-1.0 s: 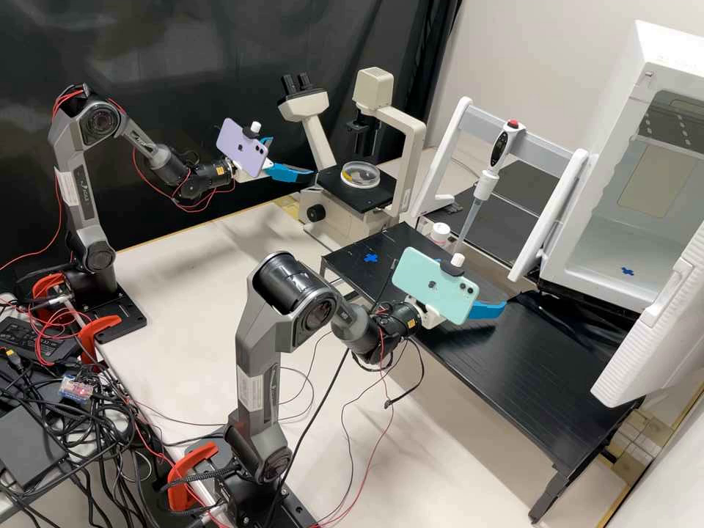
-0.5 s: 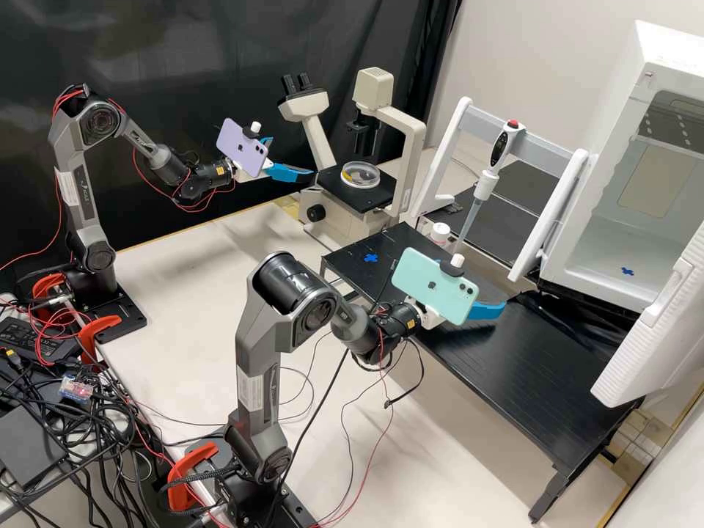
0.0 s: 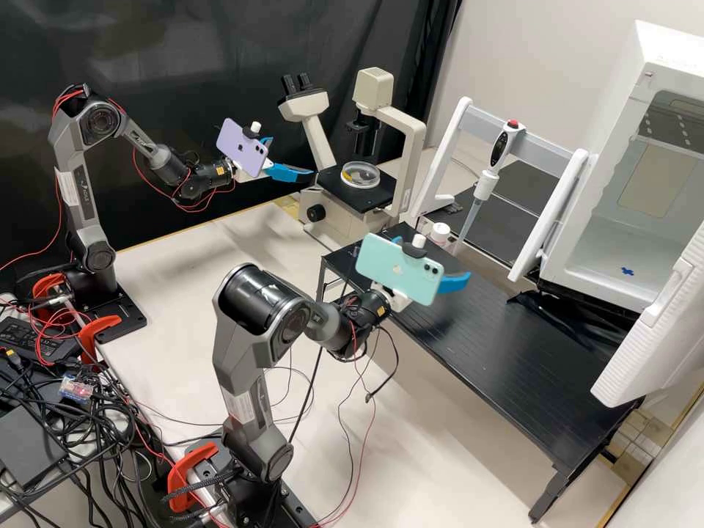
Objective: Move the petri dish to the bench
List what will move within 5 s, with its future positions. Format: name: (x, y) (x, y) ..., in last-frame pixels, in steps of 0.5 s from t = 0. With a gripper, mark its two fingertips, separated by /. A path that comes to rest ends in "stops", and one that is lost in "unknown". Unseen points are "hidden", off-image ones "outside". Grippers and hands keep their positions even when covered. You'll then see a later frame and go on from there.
robot's right gripper: (470, 278)/(409, 243) (404, 214)/(339, 199) (380, 179)/(315, 172) (365, 176)/(305, 170) (390, 191)/(334, 177) (392, 190)/(338, 169) (381, 163)/(323, 146) (392, 174)/(338, 157) (394, 187)/(342, 169) (385, 185)/(352, 175) (385, 188)/(352, 177)

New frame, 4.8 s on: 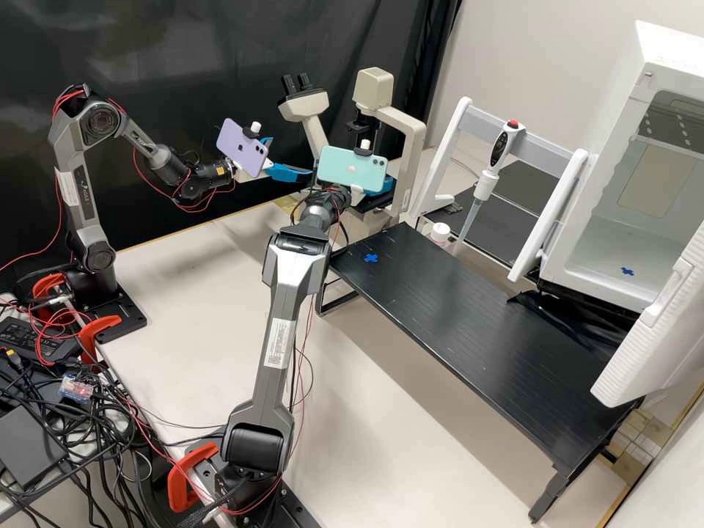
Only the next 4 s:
robot's right gripper: (385, 188)/(352, 176) (385, 189)/(352, 178) (385, 196)/(351, 185) (382, 197)/(345, 186) (379, 199)/(339, 188) (393, 245)/(353, 231) (392, 254)/(352, 242) (403, 258)/(341, 241) (403, 246)/(336, 228)

